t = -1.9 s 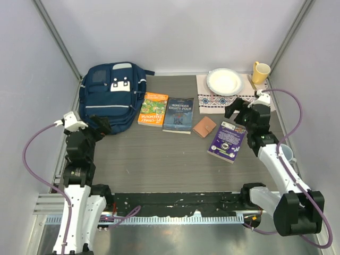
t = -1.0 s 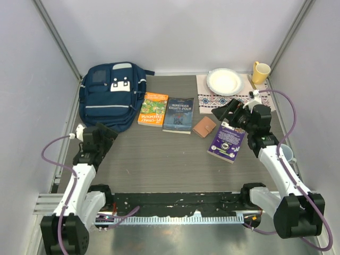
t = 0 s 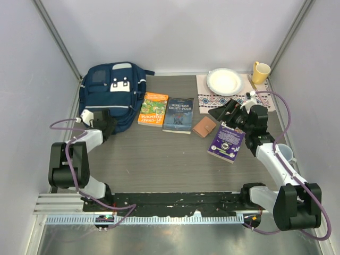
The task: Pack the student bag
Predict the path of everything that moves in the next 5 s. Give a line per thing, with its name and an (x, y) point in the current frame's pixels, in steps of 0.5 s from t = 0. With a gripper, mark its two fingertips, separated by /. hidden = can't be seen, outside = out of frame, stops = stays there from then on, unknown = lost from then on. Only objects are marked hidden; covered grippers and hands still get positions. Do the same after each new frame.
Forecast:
navy blue backpack: (112, 97) (112, 96) (113, 98) (119, 105) (121, 110) (122, 111) (123, 112) (123, 111) (130, 104) (143, 104) (157, 123)
orange paperback book: (153, 109) (153, 109) (153, 110) (155, 113) (155, 113) (156, 114) (156, 115) (157, 115) (157, 115) hidden hidden
robot's left gripper: (108, 132)/(113, 124) (107, 125)/(107, 125) (100, 115)/(100, 114) (109, 129)/(109, 129) (112, 137)/(112, 137) (115, 140)/(115, 140) (117, 140)/(117, 140) (117, 140)/(117, 140) (110, 133)/(111, 133) (108, 126)/(108, 125) (120, 143)/(123, 139)
robot's right gripper: (210, 111)/(220, 116) (202, 116)/(212, 121) (196, 121)/(205, 125) (175, 112)/(184, 117) (155, 100)/(163, 107) (155, 100)/(165, 105) (150, 95)/(160, 100) (152, 96)/(152, 96) (157, 89)/(157, 89) (176, 96)/(177, 96) (191, 128)/(191, 128)

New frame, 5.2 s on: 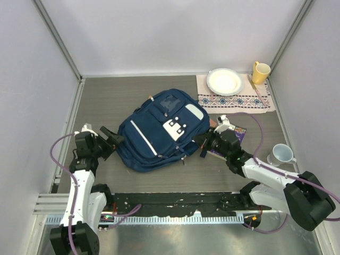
navy blue backpack: (162, 131) (158, 133) (155, 117) (158, 118) stops
robot's left gripper: (115, 149)/(123, 138) (100, 135)/(112, 124) (100, 133)/(113, 124) (111, 140)/(122, 132) (132, 145)/(148, 143) (158, 154)/(175, 157) (168, 147)/(183, 149) (173, 143)/(185, 143) (177, 138)/(177, 138) (175, 140)/(175, 140) (164, 151)/(164, 151)
robot's right gripper: (193, 138)/(193, 138) (190, 137)/(190, 137) (180, 99)/(180, 99) (188, 121)/(188, 121) (188, 121)/(188, 121) (187, 117)/(187, 117) (185, 118)/(186, 118) (186, 116)/(186, 116) (188, 117)/(188, 117) (190, 118)/(190, 118) (191, 111)/(191, 111)

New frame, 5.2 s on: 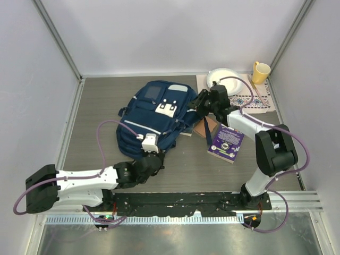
navy blue backpack: (157, 118) (157, 119) (159, 118) (160, 117) (159, 119) (159, 120) (160, 120) (160, 120) (160, 117) (163, 116) (165, 114)
robot's left gripper: (164, 154)/(164, 154) (173, 156)/(173, 156) (180, 155)/(180, 155) (172, 154)/(172, 154) (161, 159)/(161, 159) (166, 159)/(166, 159) (168, 159)/(168, 159) (167, 158)/(167, 158) (146, 155)/(146, 155) (131, 141)/(131, 141) (133, 137)/(133, 137)
robot's right gripper: (188, 105)/(192, 108) (197, 120)/(206, 127) (183, 134)/(185, 136) (182, 124)/(182, 124) (179, 115)/(185, 118) (190, 123)/(198, 127) (175, 140)/(181, 143) (179, 141)/(179, 141) (182, 130)/(183, 130) (183, 124)/(183, 124) (188, 120)/(188, 120)

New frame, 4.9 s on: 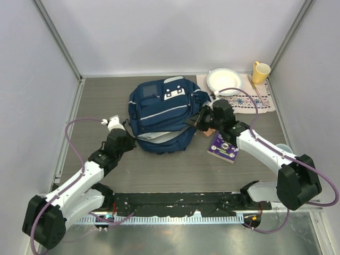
navy blue backpack: (165, 114) (167, 113) (165, 113) (165, 115) (164, 117) (164, 117) (163, 117) (159, 118) (154, 118) stops
robot's left gripper: (133, 139)/(133, 139) (136, 136)/(136, 136) (147, 148)/(147, 148) (152, 151)/(152, 151) (156, 152)/(156, 152) (150, 150)/(150, 150) (137, 143)/(138, 143) (114, 141)/(132, 134) (112, 138)/(131, 132) (119, 142)/(138, 138) (123, 142)/(142, 140)
robot's right gripper: (186, 121)/(187, 121) (191, 117)/(191, 118) (191, 122)/(199, 128) (182, 136)/(189, 142) (174, 143)/(180, 148) (177, 143)/(177, 143) (178, 141)/(178, 141) (153, 130)/(153, 130) (156, 145)/(171, 143) (200, 107)/(215, 116) (203, 111)/(219, 120)

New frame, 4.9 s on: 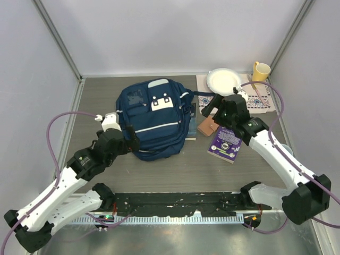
navy blue backpack: (154, 118) (154, 118) (154, 118) (134, 119) (116, 135) (129, 124) (158, 103) (165, 97) (147, 111) (127, 127) (113, 138)
robot's left gripper: (120, 143)/(140, 140) (139, 139)/(157, 140) (140, 135)/(159, 135) (131, 125)/(151, 124) (127, 124)/(147, 122) (121, 125)/(141, 123) (100, 128)/(119, 120) (103, 129)/(121, 121) (91, 125)/(109, 114) (82, 127)/(100, 114) (102, 124)/(120, 116)
robot's right gripper: (203, 111)/(219, 119) (189, 115)/(202, 122) (180, 116)/(185, 118) (155, 110)/(155, 110) (144, 128)/(144, 128) (156, 108)/(156, 108) (174, 84)/(174, 84) (173, 71)/(173, 71) (134, 76)/(134, 76) (127, 103)/(127, 104) (143, 127)/(151, 130)

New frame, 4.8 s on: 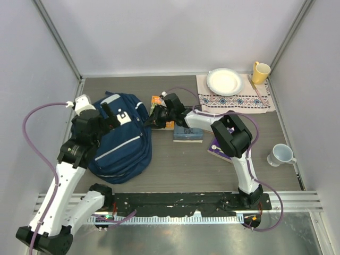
orange paperback book: (163, 113) (163, 113) (163, 113) (163, 113) (163, 113) (162, 113) (162, 112) (162, 111) (163, 109) (166, 105) (172, 107)
robot's left gripper: (97, 125)/(115, 116) (114, 120)/(131, 113) (140, 97)/(156, 92) (148, 100)/(162, 95) (148, 107)/(162, 102) (152, 110)/(163, 105) (154, 107)/(156, 106) (156, 105)/(156, 105) (157, 104)/(158, 103) (160, 99)/(160, 99) (166, 93)/(166, 93)
robot's right gripper: (143, 126)/(145, 127) (155, 108)/(168, 110) (179, 102)/(186, 104) (175, 107)/(181, 110) (171, 110)/(177, 113) (168, 110)/(173, 113) (168, 110)/(173, 113) (167, 109)/(173, 113) (167, 109)/(174, 113) (166, 107)/(175, 113) (176, 104)/(185, 110)

